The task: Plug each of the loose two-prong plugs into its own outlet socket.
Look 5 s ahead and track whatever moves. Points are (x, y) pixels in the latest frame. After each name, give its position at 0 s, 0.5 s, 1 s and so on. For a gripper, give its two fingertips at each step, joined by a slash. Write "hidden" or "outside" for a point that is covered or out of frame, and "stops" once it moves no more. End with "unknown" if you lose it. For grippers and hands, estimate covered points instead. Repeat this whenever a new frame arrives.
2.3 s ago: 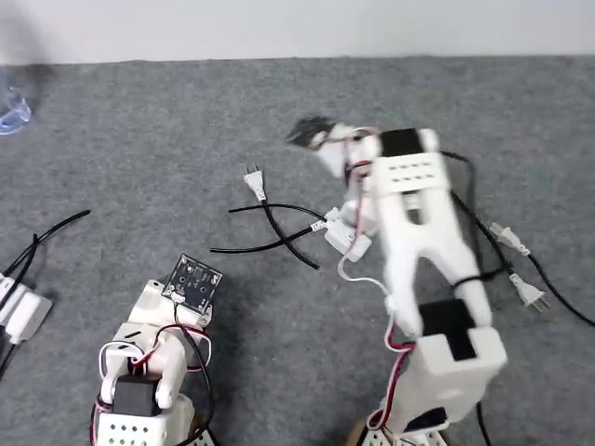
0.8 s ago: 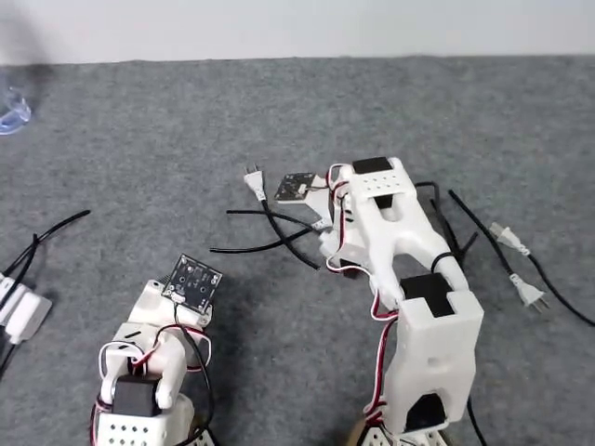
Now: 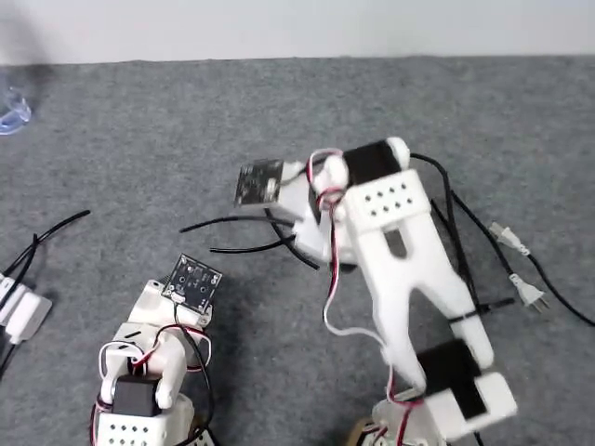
white outlet socket with black cord: (286, 232) (294, 332) (284, 318) (281, 314) stops
white two-prong plug with black cord: (274, 217) (274, 217) (274, 217) (274, 217) (280, 213) (287, 206) (292, 200) (294, 199) (294, 199) (300, 203) (349, 223)
white two-prong plug with black cord: (289, 236) (289, 236) (289, 236) (289, 236) (289, 236) (289, 236) (289, 236) (289, 236) (296, 237) (310, 242) (315, 246)
left gripper: (189, 288)/(198, 292) (189, 288)/(198, 292) (171, 281)/(189, 281) (110, 277)/(133, 264) (146, 282)/(162, 277) (179, 286)/(190, 289) stops
right gripper: (323, 261)/(331, 233) (322, 354)/(330, 327) (316, 338)/(320, 311) (314, 332)/(316, 304) (318, 315)/(319, 284) (327, 280)/(327, 244) (329, 233)/(336, 195) (319, 216)/(333, 188) (321, 220)/(330, 205) (334, 223)/(341, 213) (383, 243)/(391, 234)

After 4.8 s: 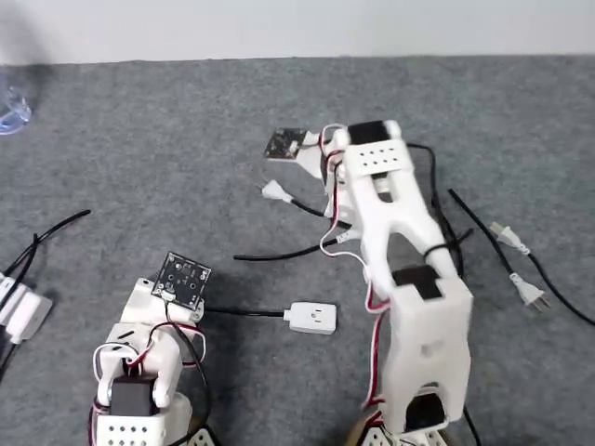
white two-prong plug with black cord: (309, 208) (410, 244) (512, 281) (519, 289) stops
left gripper: (179, 286)/(190, 289) (179, 286)/(190, 289) (179, 286)/(190, 289) (179, 286)/(190, 289) (179, 286)/(190, 289) (179, 286)/(190, 289) (179, 286)/(190, 289) (179, 286)/(190, 289) (171, 265)/(186, 266) (144, 210)/(171, 207) (176, 211)/(202, 215)
right gripper: (342, 228)/(349, 218) (445, 265)/(455, 256) (549, 302)/(561, 295) (529, 276)/(554, 263) (480, 237)/(509, 227) (444, 215)/(479, 211) (434, 243)/(479, 243) (424, 272)/(479, 275) (433, 282)/(501, 289) (439, 283)/(510, 292) (447, 285)/(521, 298)

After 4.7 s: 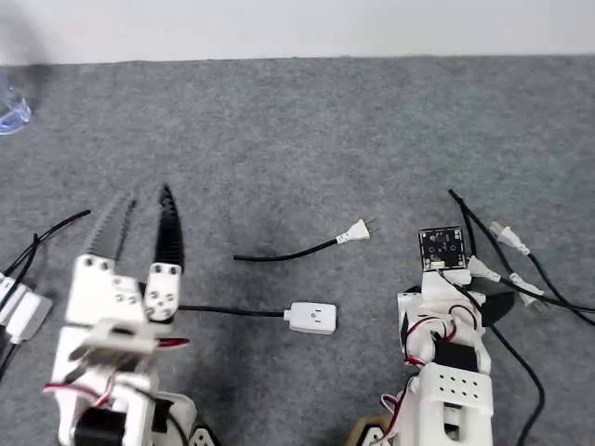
white outlet socket with black cord: (281, 314) (281, 314) (281, 314) (281, 314) (281, 314) (281, 314) (283, 313) (284, 312) (284, 312) (284, 313) (262, 312)
left gripper: (133, 189)/(165, 184) (205, 225)/(226, 235) (276, 262)/(286, 286) (304, 292)/(303, 327) (299, 303)/(294, 336) (297, 303)/(292, 332) (299, 302)/(295, 331) (300, 302)/(297, 330) (301, 300)/(298, 331) (304, 302)/(298, 339) (282, 298)/(278, 335)
right gripper: (442, 283)/(514, 294) (451, 285)/(526, 301) (461, 287)/(537, 309) (465, 288)/(542, 312) stops

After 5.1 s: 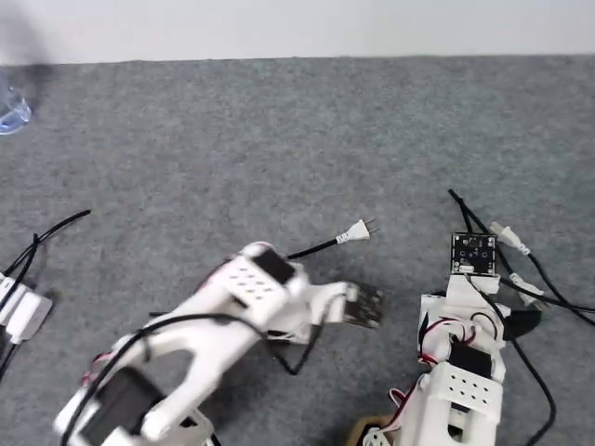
left gripper: (277, 297)/(273, 334) (268, 293)/(268, 323) (266, 291)/(267, 321) (268, 290)/(268, 325) (269, 283)/(270, 332) (262, 260)/(269, 300) (254, 253)/(263, 287) (233, 262)/(246, 286) (212, 271)/(230, 286) (196, 279)/(218, 286) (205, 284)/(224, 291)
right gripper: (465, 288)/(542, 312) (463, 288)/(540, 311) (463, 288)/(539, 310) (463, 288)/(539, 310) (463, 288)/(539, 310) (463, 288)/(539, 310) (460, 287)/(535, 306) (443, 282)/(512, 287) (427, 276)/(489, 268) (404, 262)/(454, 245) (353, 255)/(372, 221)

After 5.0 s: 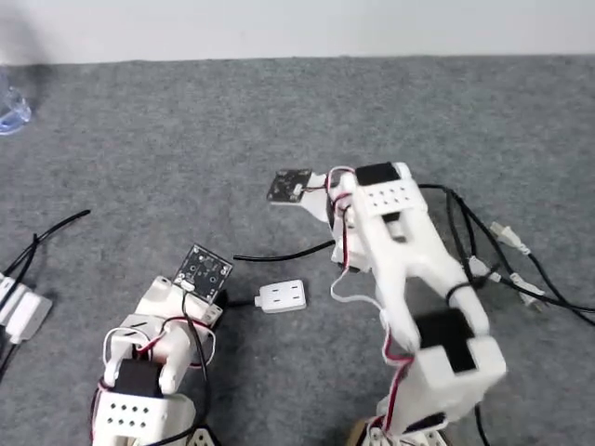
white two-prong plug with black cord: (315, 246) (315, 246) (315, 246) (320, 237) (350, 214) (383, 221) (397, 244) (399, 258) (400, 271) stops
right gripper: (353, 255)/(372, 221) (371, 251)/(364, 216) (362, 244)/(356, 220) (359, 239)/(358, 222) (360, 237)/(371, 230) (368, 255)/(385, 255) (380, 275)/(399, 276) (390, 280)/(413, 279) (400, 284)/(428, 282) (440, 325)/(451, 295) (409, 330)/(414, 288)

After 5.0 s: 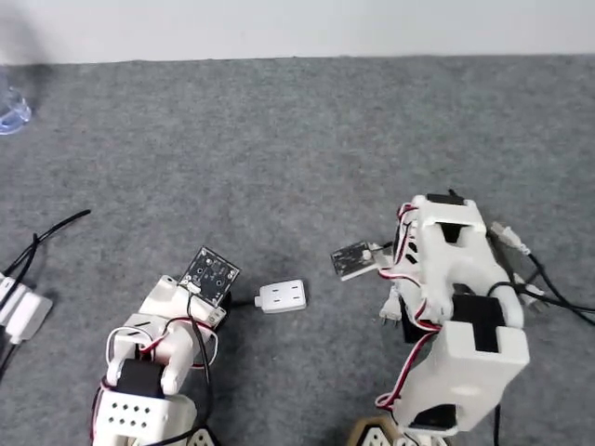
white two-prong plug with black cord: (400, 271) (397, 261) (395, 254) (401, 260) (403, 261) (405, 262) (403, 260) (399, 259) (401, 269) (401, 282) (400, 281)
right gripper: (409, 330)/(414, 288) (381, 313)/(383, 278) (360, 298)/(358, 271) (371, 292)/(359, 276) (374, 293)/(362, 278) (378, 295)/(364, 280) (375, 295)/(361, 280) (369, 293)/(356, 278) (366, 291)/(359, 275) (362, 290)/(362, 272) (361, 289)/(361, 271)

